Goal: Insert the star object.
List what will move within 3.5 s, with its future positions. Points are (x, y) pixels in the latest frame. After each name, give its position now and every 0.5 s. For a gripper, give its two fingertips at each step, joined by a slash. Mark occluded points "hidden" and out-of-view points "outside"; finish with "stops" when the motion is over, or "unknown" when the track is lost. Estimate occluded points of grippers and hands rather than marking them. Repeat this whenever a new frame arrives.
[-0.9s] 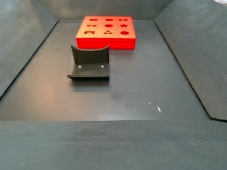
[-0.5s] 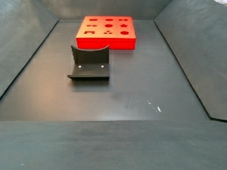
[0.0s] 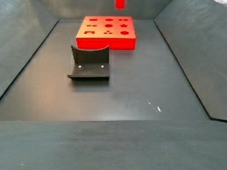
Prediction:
red star peg: (120, 3) (121, 8) (122, 9) (123, 11) (123, 13) (124, 14) (124, 17) (124, 20)
robot gripper: outside (117, 2)/(126, 1) (118, 4)/(126, 4) (119, 6)/(127, 6) (120, 11)/(128, 10) (120, 12)/(128, 12) (120, 16)/(128, 16) (121, 21)/(128, 20)

